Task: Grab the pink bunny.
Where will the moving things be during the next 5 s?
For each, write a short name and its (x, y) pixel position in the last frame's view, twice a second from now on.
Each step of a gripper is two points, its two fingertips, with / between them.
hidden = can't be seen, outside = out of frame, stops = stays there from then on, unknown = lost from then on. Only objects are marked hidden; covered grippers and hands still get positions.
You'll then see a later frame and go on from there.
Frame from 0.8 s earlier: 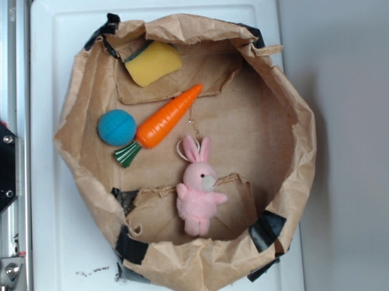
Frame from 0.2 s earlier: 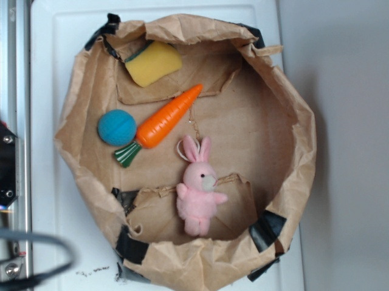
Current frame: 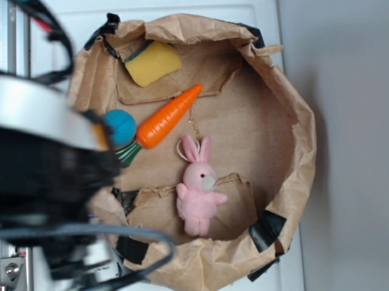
pink plush bunny: (199, 190) (199, 190) (199, 190) (199, 190) (197, 190) (191, 189) (186, 187) (190, 189) (193, 191) (188, 192) (178, 192)
brown paper bag: (187, 152) (187, 152) (187, 152) (187, 152) (185, 152) (181, 152) (176, 153) (182, 154) (187, 154) stops
orange toy carrot: (159, 126) (159, 126) (159, 126) (159, 126) (157, 125) (153, 123) (150, 121) (153, 123) (157, 125) stops
blue ball: (117, 127) hidden hidden hidden hidden hidden (105, 126) hidden hidden hidden hidden
yellow sponge: (153, 63) (153, 63) (153, 63) (153, 63) (152, 63) (148, 64) (145, 65) (148, 66) (152, 66) stops
black robot gripper: (100, 136)/(90, 194) (131, 141)/(118, 197) (225, 130)/(222, 182) (213, 131)/(218, 177) (182, 137)/(192, 179) (122, 150)/(134, 191) (61, 162)/(76, 202) (115, 165)/(130, 197) (169, 167)/(184, 192) (185, 168)/(200, 189) (175, 168)/(190, 187)

